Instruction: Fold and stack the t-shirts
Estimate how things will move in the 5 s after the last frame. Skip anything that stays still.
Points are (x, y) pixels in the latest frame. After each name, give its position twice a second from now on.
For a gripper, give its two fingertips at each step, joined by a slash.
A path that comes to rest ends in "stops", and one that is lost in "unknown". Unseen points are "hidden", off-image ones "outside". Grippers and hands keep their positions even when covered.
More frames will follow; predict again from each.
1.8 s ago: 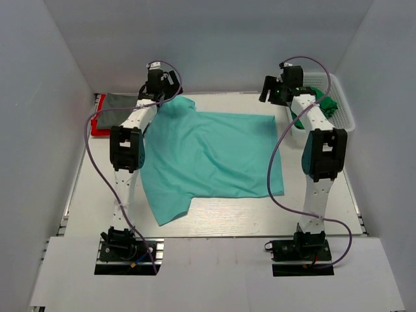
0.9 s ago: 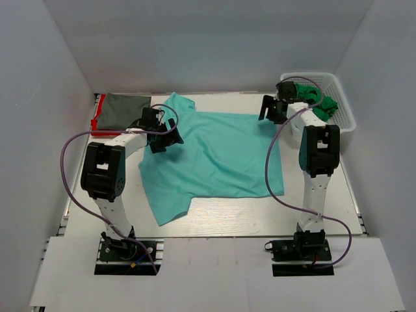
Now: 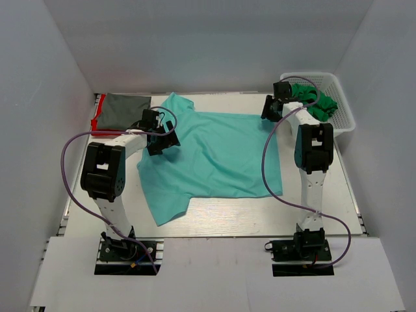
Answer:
teal t-shirt: (204, 157) (203, 155) (203, 153) (203, 152) (203, 152) (203, 152) (203, 152) (203, 152) (205, 150) (210, 158) (212, 161)
robot's left gripper: (162, 152)/(178, 144) (160, 151)/(177, 144) (160, 150)/(177, 143) (161, 149)/(177, 142) (162, 139)/(179, 133) (150, 184)/(168, 173) (153, 221)/(166, 211) (164, 225)/(164, 225) (157, 183)/(157, 183) (152, 218)/(164, 211) (150, 227)/(163, 220)
robot's right gripper: (264, 118)/(271, 120) (269, 115)/(269, 115) (272, 100)/(272, 100) (264, 100)/(277, 102) (250, 116)/(266, 119) (273, 171)/(289, 177) (276, 182)/(283, 186) (277, 186)/(277, 186) (282, 167)/(282, 167) (283, 201)/(283, 201) (282, 198)/(282, 198)

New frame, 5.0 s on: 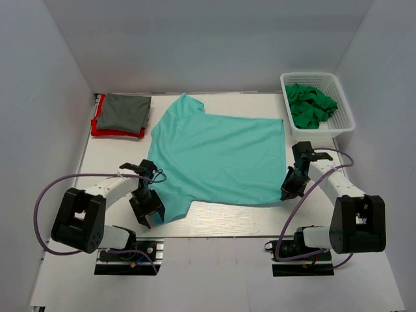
teal t-shirt: (212, 161) (212, 161) (212, 160) (212, 156) (212, 152) (213, 146) (213, 146) (213, 145) (213, 145) (212, 147) (209, 157)
robot's left gripper: (150, 227)/(163, 220) (161, 225)/(162, 224) (156, 217)/(156, 217) (159, 210)/(159, 210) (173, 150)/(173, 150) (170, 126)/(170, 126) (174, 125)/(174, 125) (164, 128)/(182, 123) (162, 149)/(180, 143) (153, 166)/(170, 159) (148, 189)/(164, 177)
robot's right gripper: (282, 198)/(282, 198) (282, 198)/(282, 198) (283, 199)/(283, 199) (282, 200)/(282, 200) (282, 176)/(282, 176) (284, 163)/(284, 163) (283, 160)/(283, 160) (276, 152)/(290, 158) (263, 153)/(281, 161) (259, 165)/(275, 174) (260, 172)/(276, 180)

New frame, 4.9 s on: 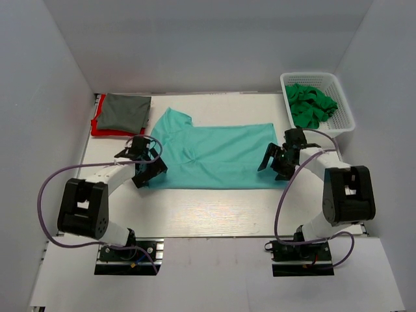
teal t-shirt: (209, 155) (207, 168) (206, 174) (206, 174) (206, 174) (206, 175) (207, 174) (207, 175) (209, 182) (211, 185) (212, 185)
robot's left gripper: (148, 185)/(165, 174) (138, 178)/(156, 164) (145, 129)/(163, 123) (149, 128)/(164, 124) (156, 129)/(156, 129) (155, 133)/(155, 133) (155, 130)/(155, 130) (151, 142)/(151, 142) (149, 170)/(149, 170) (154, 193)/(154, 193) (149, 209)/(166, 196)
robot's right gripper: (259, 170)/(276, 178) (265, 166)/(284, 172) (262, 127)/(280, 132) (261, 124)/(279, 129) (260, 125)/(278, 129) (252, 127)/(267, 130) (261, 129)/(261, 129) (266, 130)/(266, 130) (272, 146)/(272, 146) (274, 156)/(274, 156) (274, 159)/(293, 165)

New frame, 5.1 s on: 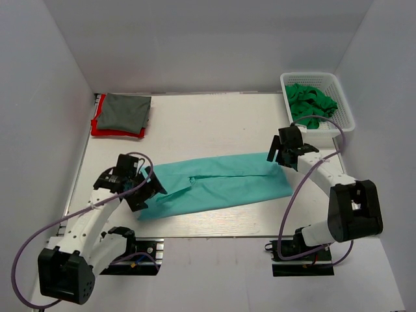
teal t-shirt: (212, 185) (212, 185) (214, 171) (211, 155) (211, 152) (211, 151) (211, 151) (211, 151) (211, 149) (209, 136) (208, 128)
robot's left gripper: (148, 205)/(166, 193) (158, 190)/(174, 179) (169, 158)/(184, 148) (193, 105)/(204, 97) (201, 99)/(212, 93) (181, 87)/(198, 84) (183, 206)/(200, 202) (196, 213)/(202, 213) (201, 209)/(201, 209) (201, 169)/(201, 169) (192, 135)/(192, 135)
robot's right gripper: (273, 158)/(293, 164) (249, 155)/(266, 157) (239, 174)/(254, 174) (222, 213)/(234, 206) (219, 201)/(232, 192) (230, 192)/(249, 191) (235, 198)/(253, 200) (241, 200)/(249, 202) (244, 199)/(244, 199) (236, 159)/(236, 159) (231, 128)/(231, 128)

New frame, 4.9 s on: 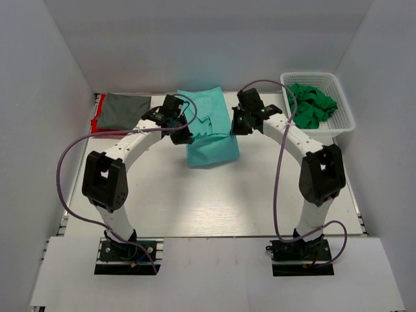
teal t-shirt: (208, 128) (208, 126) (207, 125) (207, 123) (207, 123) (207, 123) (207, 124) (208, 132) (214, 153) (221, 160) (221, 152)
robot's left gripper: (192, 142)/(192, 142) (187, 132)/(187, 132) (189, 130)/(189, 130) (181, 119)/(197, 111) (178, 130)/(194, 122) (182, 158)/(195, 153) (187, 159)/(190, 158) (188, 163)/(188, 163) (190, 172)/(190, 172) (193, 162)/(193, 162) (192, 148)/(192, 148)
robot's right gripper: (232, 133)/(232, 133) (228, 120)/(228, 120) (226, 119)/(226, 119) (219, 113)/(230, 115) (224, 116)/(238, 119) (227, 144)/(238, 147) (232, 150)/(233, 151) (234, 156)/(234, 156) (247, 165)/(247, 165) (246, 152)/(246, 152) (244, 135)/(244, 135)

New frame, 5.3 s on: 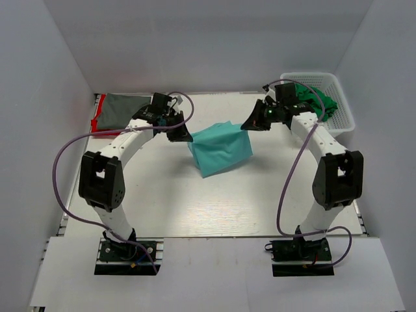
teal t-shirt: (220, 148) (214, 136) (214, 136) (214, 143) (214, 175) (214, 179) (214, 178) (212, 175) (209, 170) (206, 163) (206, 162)
robot's left gripper: (192, 139)/(192, 139) (172, 126)/(188, 118) (187, 142)/(201, 136) (194, 145)/(194, 145) (187, 175)/(192, 173) (179, 168)/(190, 165) (184, 167)/(184, 167) (182, 158)/(182, 158) (179, 156)/(179, 156) (169, 151)/(187, 145) (174, 163)/(190, 159)
robot's right gripper: (242, 127)/(242, 127) (223, 104)/(233, 109) (224, 117)/(236, 119) (219, 139)/(231, 141) (231, 186)/(244, 186) (227, 153)/(243, 152) (229, 152)/(232, 152) (234, 146)/(234, 146) (232, 146)/(232, 146) (227, 135)/(243, 137) (235, 150)/(252, 152)

